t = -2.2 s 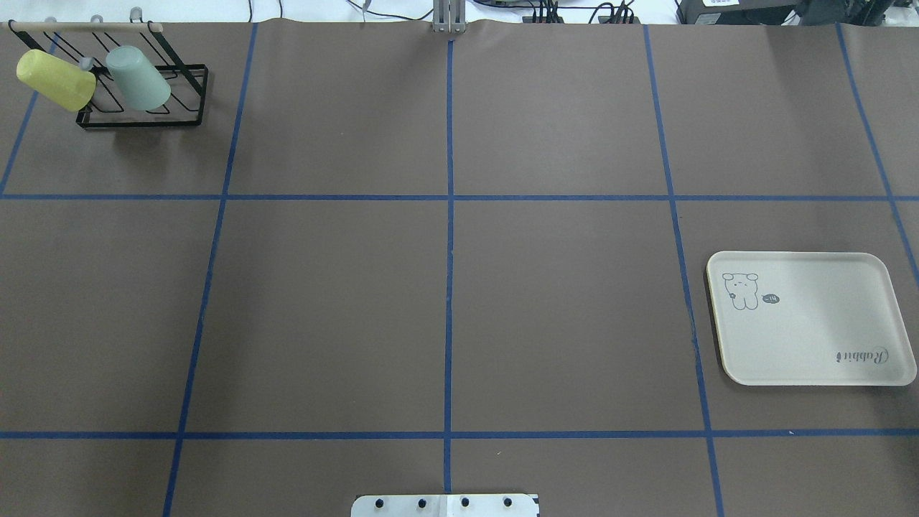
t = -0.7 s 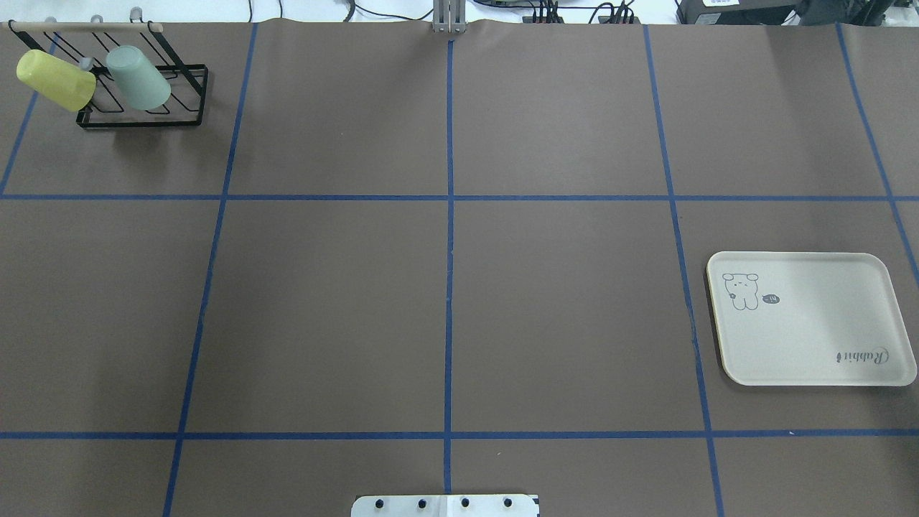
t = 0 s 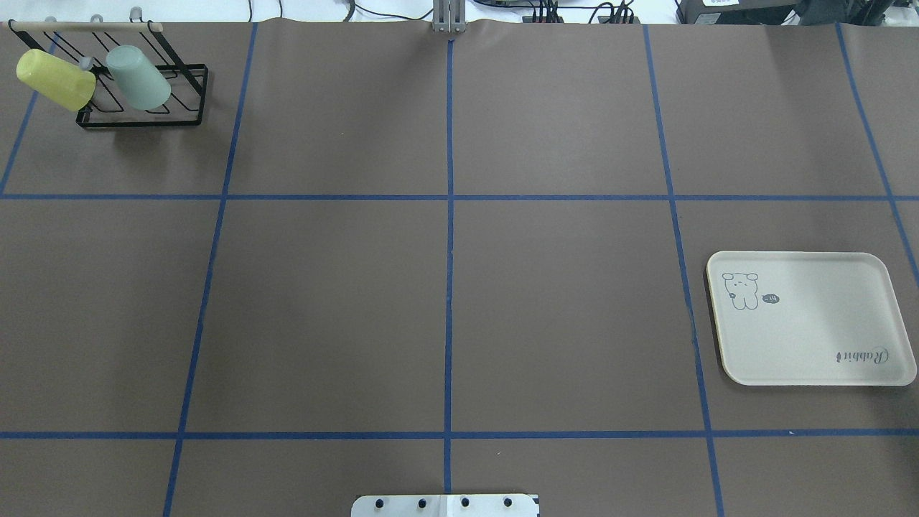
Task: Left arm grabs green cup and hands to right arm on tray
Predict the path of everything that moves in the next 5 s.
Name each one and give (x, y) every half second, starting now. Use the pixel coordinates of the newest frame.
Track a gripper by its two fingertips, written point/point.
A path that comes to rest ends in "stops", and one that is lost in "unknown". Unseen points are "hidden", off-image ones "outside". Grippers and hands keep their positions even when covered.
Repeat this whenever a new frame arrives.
pale green cup: (138, 78) (138, 78) (138, 78) (138, 78) (138, 78) (138, 78) (138, 78) (138, 78) (126, 59) (111, 32) (191, 67)
robot's left gripper: outside (20, 63)/(82, 70) (73, 43)/(131, 50) (89, 52)/(145, 58) (95, 62)/(150, 68) (98, 69)/(152, 76) (104, 66)/(158, 73) (108, 66)/(161, 74) (112, 63)/(151, 69) (75, 16)/(118, 21) (85, 12)/(132, 14)

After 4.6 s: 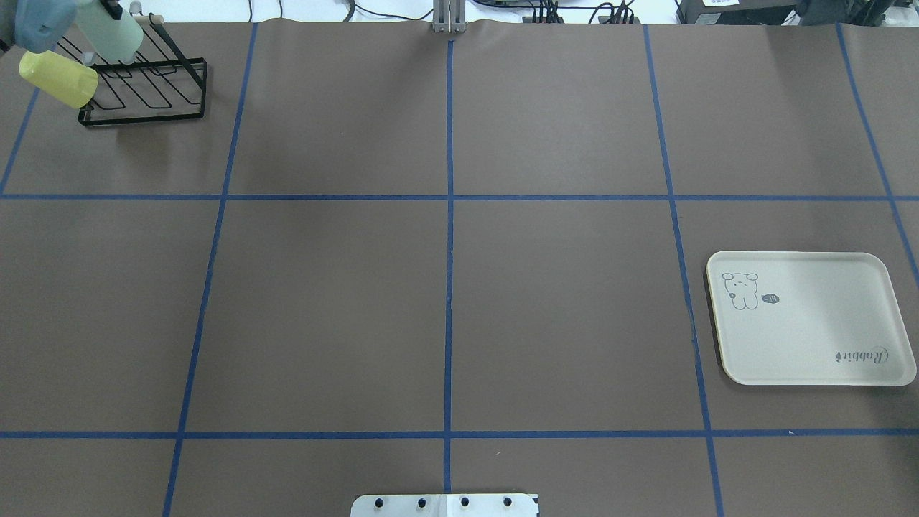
pale green cup: (108, 27) (209, 76) (310, 124) (406, 160) (465, 162) (483, 160) (493, 182) (501, 210) (506, 201) (520, 215) (534, 228)
robot's left gripper: (72, 11)/(116, 16) (103, 20)/(150, 18) (260, 119)/(306, 101) (377, 167)/(418, 134) (433, 176)/(467, 126) (455, 188)/(476, 126) (457, 210)/(471, 140) (473, 248)/(488, 179) (477, 236)/(486, 161) (497, 254)/(505, 180) (513, 271)/(521, 198)
robot's right gripper: outside outside (886, 209)/outside (795, 186)/(836, 190) (718, 164)/(745, 192) (660, 177)/(678, 211) (618, 207)/(617, 251) (584, 211)/(575, 261) (577, 222)/(555, 275) (572, 224)/(551, 275) (558, 239)/(546, 270)

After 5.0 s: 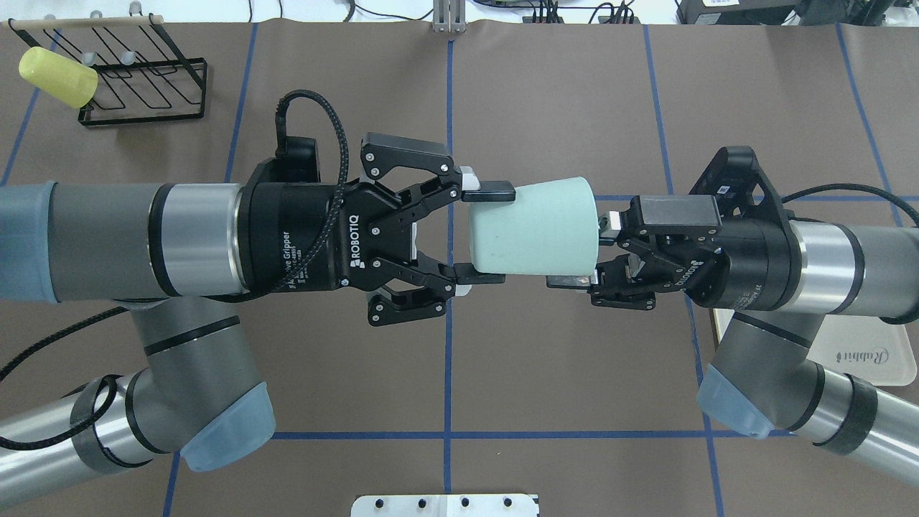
pale green cup: (534, 228) (543, 231) (556, 233) (602, 239) (696, 237) (804, 196) (848, 177) (854, 179) (854, 222) (843, 254) (820, 272)
robot's left gripper: (513, 270)/(521, 198) (514, 277)/(523, 202) (473, 279)/(485, 191) (357, 235)/(360, 160) (219, 198)/(241, 161) (83, 171)/(133, 162) outside/(50, 200) outside outside stops
robot's right gripper: (559, 238)/(546, 270) (551, 253)/(548, 259) (557, 253)/(556, 255) (606, 255)/(605, 256) (698, 248)/(698, 249) (816, 198)/(817, 198) (870, 183)/(871, 183) (870, 185)/(871, 186) (874, 223)/(877, 223) (855, 259)/(857, 258) (831, 273)/(834, 273)

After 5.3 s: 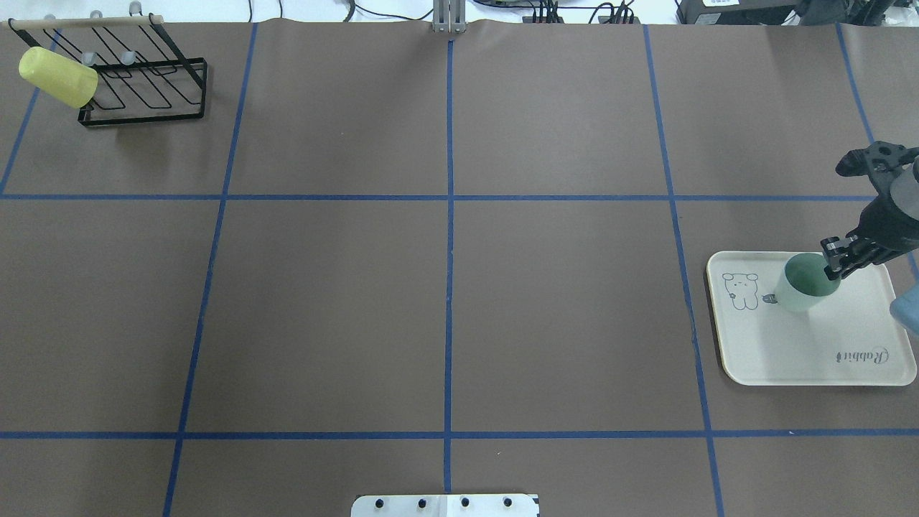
robot's right gripper: (827, 274)/(833, 274) (822, 261)/(863, 256) (909, 208)/outside outside outside outside outside outside outside outside outside

